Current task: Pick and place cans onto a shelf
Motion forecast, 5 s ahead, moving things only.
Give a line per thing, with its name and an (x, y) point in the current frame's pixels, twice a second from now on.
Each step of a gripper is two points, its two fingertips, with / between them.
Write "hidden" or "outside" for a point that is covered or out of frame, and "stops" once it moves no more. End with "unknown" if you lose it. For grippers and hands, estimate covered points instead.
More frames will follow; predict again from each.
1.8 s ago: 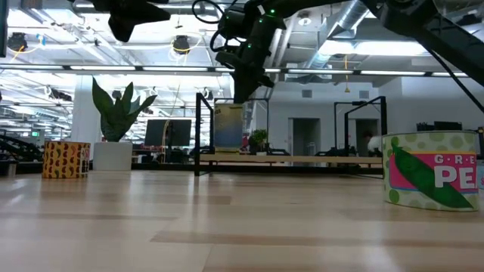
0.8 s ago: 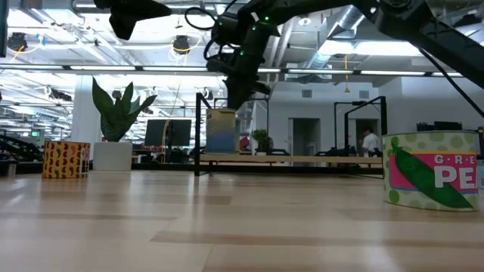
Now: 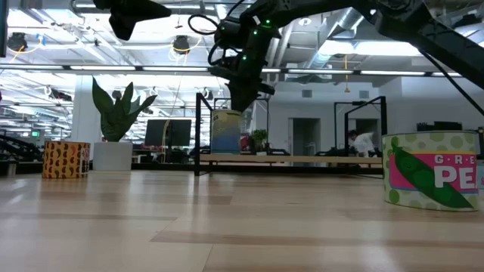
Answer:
orange can with chili pattern: (66, 159) (66, 159) (66, 159) (66, 159) (111, 161) (160, 162) (169, 162) stops
robot's left gripper: (170, 12)/outside (164, 26)/(162, 13) (79, 112)/(78, 112) (63, 127)/(63, 127) (78, 152)/(78, 152) (128, 103)/(128, 103) outside outside outside (32, 86)/(32, 86) (64, 71)/(64, 71)
robot's right gripper: (231, 114)/(236, 115) (230, 54)/(234, 58) outside outside outside outside outside outside outside outside outside

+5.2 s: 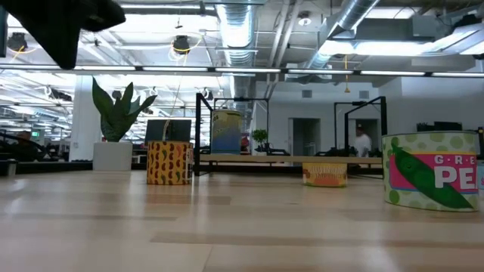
short yellow-orange can: (324, 175) (324, 175) (324, 175) (324, 175) (299, 173) (277, 172) (274, 172) stops
tall peaches can: hidden hidden hidden (478, 145) (370, 150) (317, 152) (312, 152) (312, 152) (312, 152) (306, 152) (314, 151)
robot's left gripper: (70, 68)/(70, 68) (104, 75)/(104, 75) (131, 73)/(131, 73) (132, 73)/(132, 73) (134, 73)/(134, 73) (136, 72)/(136, 72) (139, 70)/(138, 70) (161, 81)/(163, 77) (161, 83)/(166, 78) stops
robot's right gripper: outside outside outside outside (397, 141)/(403, 141) (311, 71)/(315, 73) (306, 60)/(315, 67) (330, 100)/(341, 102) (321, 118)/(330, 124) (316, 128)/(325, 134) (317, 126)/(318, 126)

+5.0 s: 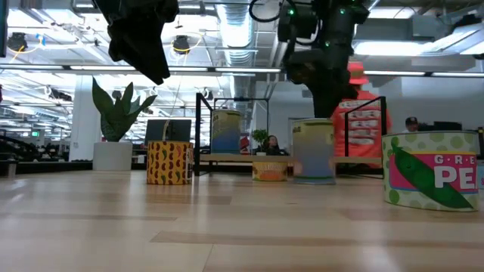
short yellow-orange can: (270, 171) (257, 170) (249, 170) stops
tall peaches can: (314, 151) (294, 122) (277, 110) (265, 125) (263, 131) (263, 135) stops
robot's right gripper: (317, 126)/(318, 126) (288, 72)/(288, 72) (287, 102)/(287, 102) (270, 107)/(270, 107) (267, 115)/(269, 116) (269, 101)/(272, 103) (275, 83)/(277, 85) (276, 114)/(278, 115) (264, 114)/(266, 116) (265, 115)/(267, 116) (258, 87)/(261, 90)

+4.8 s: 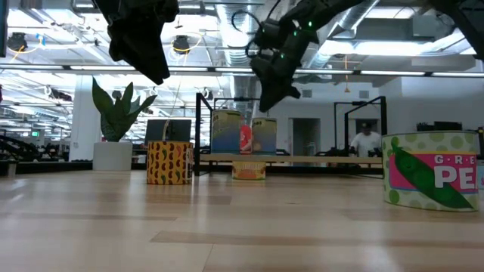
robot's left gripper: (162, 83)/(167, 78) (164, 82)/(169, 77) (162, 83)/(167, 77) (162, 83)/(167, 77) (162, 83)/(167, 77) (162, 83)/(167, 77) (162, 83)/(167, 77) (162, 83)/(167, 77) (167, 80)/(176, 73) (177, 74)/(187, 65) (178, 74)/(188, 65)
robot's right gripper: (258, 108)/(261, 110) (269, 50)/(271, 53) (282, 23)/(284, 27) (293, 29)/(296, 33) (292, 29)/(296, 33) (292, 22)/(296, 27) (302, 21)/(305, 25) (311, 12)/(313, 17) (331, 21)/(333, 25) (365, 58)/(367, 60) (298, 94)/(301, 95)

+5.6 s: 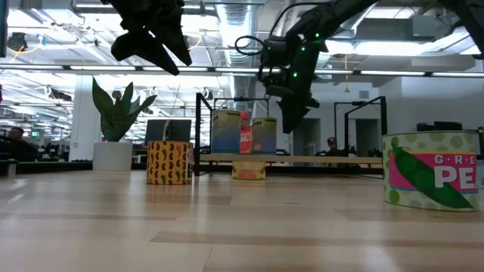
robot's right gripper: (283, 132)/(286, 132) (275, 128)/(278, 128) (271, 125)/(274, 125) (268, 123)/(270, 125) (254, 116)/(256, 118) (257, 117)/(260, 119) (256, 116)/(259, 118) (284, 83)/(287, 87) (377, 23)/(378, 28) (456, 73)/(458, 73) (477, 131)/(482, 128)

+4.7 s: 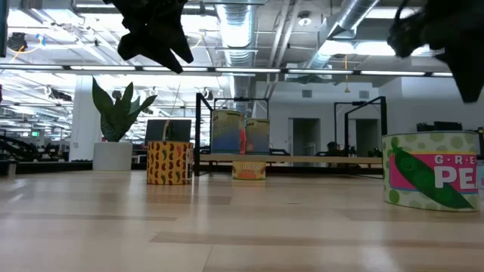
short pink and light blue can: (476, 176) (476, 176) (476, 176) (476, 175) (395, 117) (361, 120) (343, 142) (334, 150) (336, 150) stops
robot's right gripper: (472, 104)/(474, 103) outside outside outside (395, 111)/(395, 112) (323, 84)/(323, 84) (332, 138)/(332, 138) (327, 147)/(327, 146) (331, 147)/(331, 147) (332, 148)/(333, 147) (329, 130)/(330, 130)

